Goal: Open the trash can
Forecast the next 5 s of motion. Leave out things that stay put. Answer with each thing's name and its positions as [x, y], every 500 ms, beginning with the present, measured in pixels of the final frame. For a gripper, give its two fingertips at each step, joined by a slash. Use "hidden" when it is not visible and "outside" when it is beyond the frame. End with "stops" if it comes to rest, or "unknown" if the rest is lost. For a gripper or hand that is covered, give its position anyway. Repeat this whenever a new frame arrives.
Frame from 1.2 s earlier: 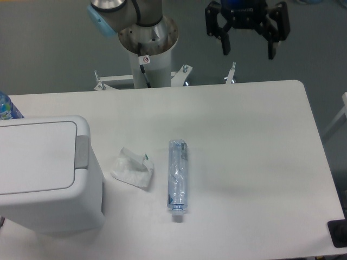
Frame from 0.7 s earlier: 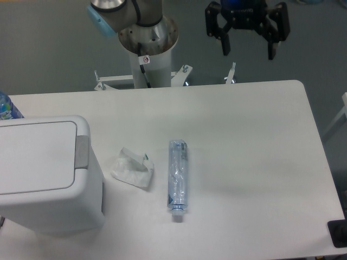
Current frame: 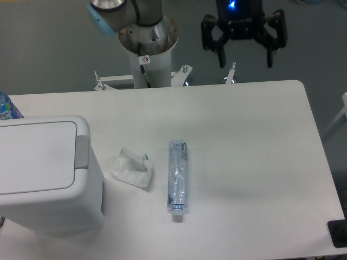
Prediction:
gripper: [268, 62]/[224, 62] [251, 82]/[206, 88] [199, 106]/[155, 112] [152, 134]/[108, 135] [134, 145]/[91, 144] [129, 148]/[87, 146] [125, 150]/[83, 148] [124, 152]/[82, 150] stops

